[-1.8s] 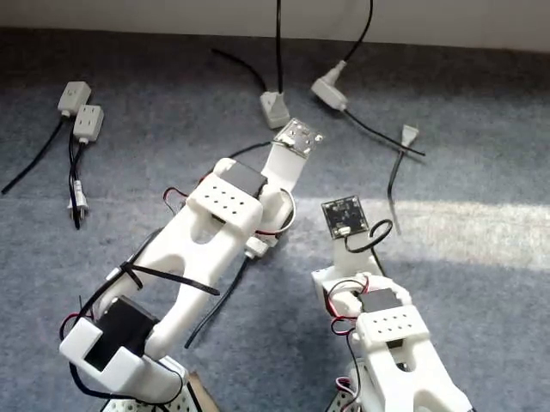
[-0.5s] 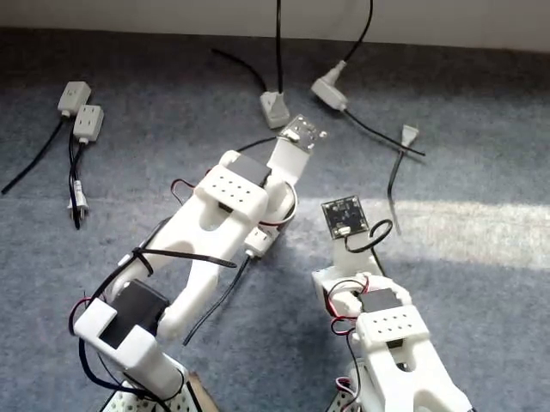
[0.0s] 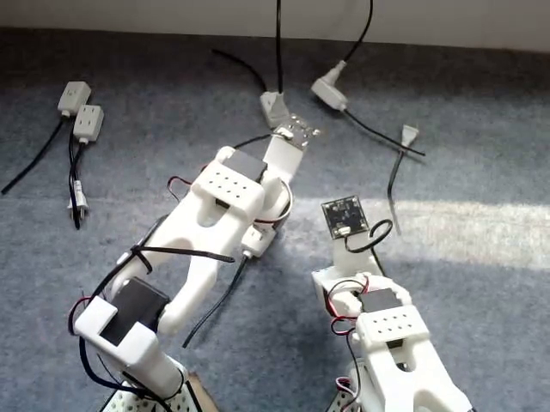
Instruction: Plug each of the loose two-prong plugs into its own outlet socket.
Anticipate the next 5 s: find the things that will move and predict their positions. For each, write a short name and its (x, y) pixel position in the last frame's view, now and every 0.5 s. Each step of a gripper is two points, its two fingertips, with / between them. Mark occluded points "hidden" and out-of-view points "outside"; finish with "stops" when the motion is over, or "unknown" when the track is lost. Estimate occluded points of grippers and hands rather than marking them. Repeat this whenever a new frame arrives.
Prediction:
white outlet socket with black cord: (259, 238) (255, 251) (249, 264) (253, 276) (253, 283) (253, 283) (255, 282) (255, 281) (252, 282) (250, 284) (248, 285)
white two-prong plug with black cord: (265, 223) (266, 233) (261, 246) (266, 259) (269, 266) (271, 267) (273, 265) (273, 261) (264, 264) (255, 267) (250, 270)
left gripper: (256, 219)/(274, 228) (257, 230)/(275, 239) (253, 243)/(272, 252) (259, 254)/(276, 265) (260, 261)/(278, 272) (262, 262)/(279, 273) (265, 260)/(282, 270) (265, 257)/(283, 267) (255, 262)/(273, 272) (245, 267)/(264, 278) (241, 271)/(260, 281)
right gripper: (335, 287)/(355, 282) (335, 287)/(355, 282) (335, 287)/(355, 282) (335, 287)/(355, 282) (368, 280)/(388, 281) stops

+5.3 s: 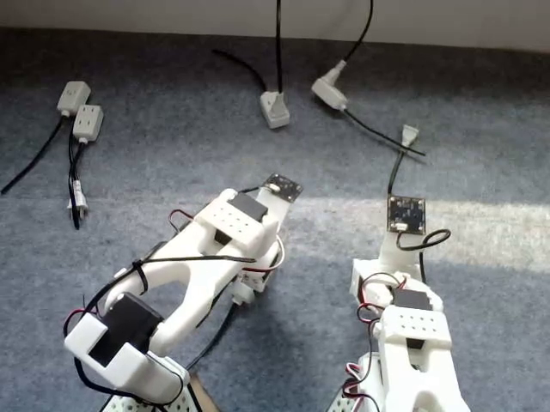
white outlet socket with black cord: (248, 285) (261, 252) (284, 170) (291, 142) (289, 141) (288, 137) stops
white two-prong plug with black cord: (249, 271) hidden hidden hidden hidden (291, 121) stops
left gripper: (241, 272)/(260, 282) (255, 237)/(274, 245) (277, 153)/(296, 160) (286, 123)/(305, 129) (275, 119)/(299, 126) (240, 98)/(271, 101) (120, 89)/(163, 79) (90, 112)/(132, 101) (76, 129)/(111, 125) (74, 131)/(106, 131) (76, 131)/(105, 133)
right gripper: (367, 280)/(388, 281) (367, 280)/(388, 281) (367, 280)/(388, 281) (367, 280)/(388, 281) (367, 280)/(388, 281) (371, 279)/(391, 281) (388, 275)/(409, 280) (390, 268)/(410, 274) (380, 270)/(400, 276) stops

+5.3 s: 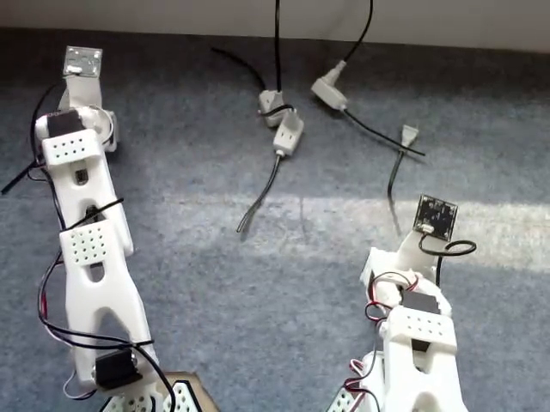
white outlet socket with black cord: (88, 123) (140, 118) (188, 105) (227, 153) (266, 201) (284, 216) (297, 223) stops
left gripper: (77, 130)/(105, 135) (128, 121)/(155, 124) (175, 105)/(202, 108) (214, 152)/(241, 157) (253, 198)/(281, 206) (271, 214)/(298, 224) (284, 221)/(309, 233) (279, 217)/(308, 227) (203, 205)/(236, 212) (81, 190)/(118, 190) (64, 209)/(95, 208)

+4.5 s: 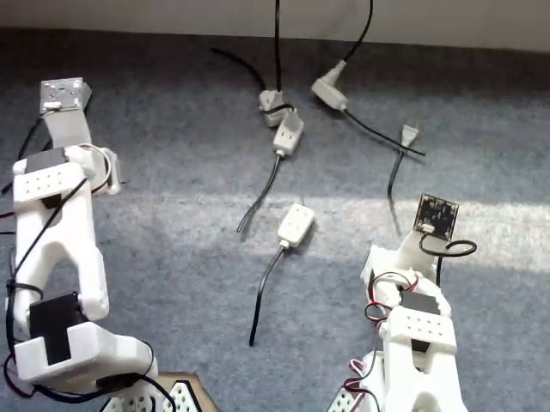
white two-prong plug with black cord: hidden (80, 201) (81, 200) (82, 199) (110, 175) (138, 152) (177, 144) (229, 161) (282, 178) (298, 194) (306, 209)
left gripper: (81, 190)/(118, 190) (64, 209)/(95, 208) (68, 204)/(93, 204) (73, 200)/(92, 200) (101, 176)/(121, 176) (129, 152)/(149, 152) (167, 143)/(187, 142) (219, 154)/(237, 150) (271, 165)/(287, 159) (288, 178)/(301, 172) (295, 192)/(307, 186)
right gripper: (377, 270)/(398, 276) (377, 270)/(398, 276) (374, 271)/(395, 276) (371, 271)/(392, 276) (371, 271)/(392, 276) (371, 271)/(392, 276) (368, 270)/(389, 274) (362, 268)/(383, 270) (355, 266)/(377, 267) (337, 261)/(354, 260) (316, 254)/(327, 252)

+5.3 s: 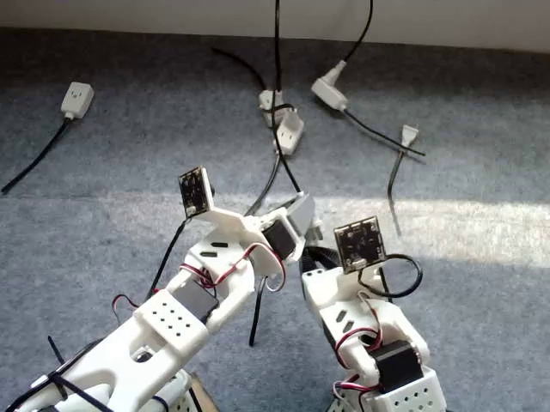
white two-prong plug with black cord: (311, 219) (314, 215) (316, 212) (317, 213) (319, 215) (324, 220) (323, 212) (315, 202) (307, 200) hidden hidden
left gripper: (299, 200)/(310, 195) (299, 200)/(310, 194) (298, 200)/(311, 194) (298, 201)/(312, 196) (300, 203)/(315, 197) (305, 208)/(321, 203) (304, 202)/(319, 197) (297, 191)/(313, 186) (289, 186)/(306, 179) (258, 155)/(276, 150) (247, 143)/(265, 142)
right gripper: (303, 251)/(310, 247) (309, 238)/(316, 235) (315, 228)/(323, 225) (319, 232)/(325, 229) (309, 245)/(316, 241) (318, 235)/(326, 231) (322, 240)/(341, 236) (332, 252)/(366, 248) (348, 262)/(381, 262) (351, 262)/(384, 264) (332, 245)/(366, 242)

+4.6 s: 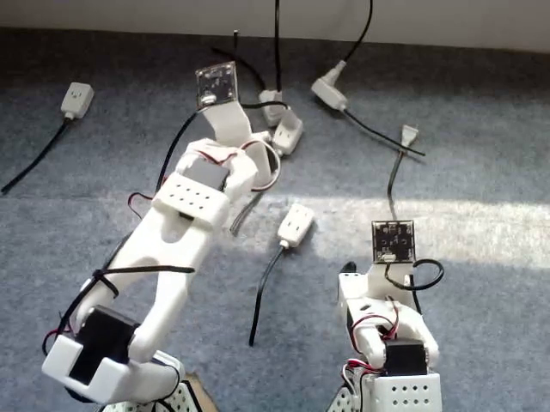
white outlet socket with black cord: (296, 226) (296, 226) (296, 226) (296, 226) (296, 226) (296, 226) (247, 222) (234, 221) (232, 221) (232, 221) (226, 228)
white two-prong plug with black cord: hidden hidden hidden hidden (125, 192) (152, 197) (160, 201) (172, 201) (186, 200) (170, 203) (157, 204)
left gripper: (250, 148)/(268, 142) (246, 142)/(264, 142) (199, 150)/(218, 151) (153, 159)/(172, 160) (118, 169)/(136, 167) (134, 178)/(151, 174) (141, 183)/(159, 180) (154, 183)/(171, 180) (169, 181)/(186, 178) (154, 187)/(170, 182) (141, 188)/(157, 183)
right gripper: (351, 262)/(384, 264) (327, 240)/(362, 237) (339, 252)/(372, 250) (350, 263)/(383, 263) (332, 238)/(366, 237) (305, 241)/(339, 236) (258, 246)/(290, 235) (265, 244)/(297, 234) (287, 239)/(320, 233) (246, 248)/(276, 234) (216, 249)/(244, 232)

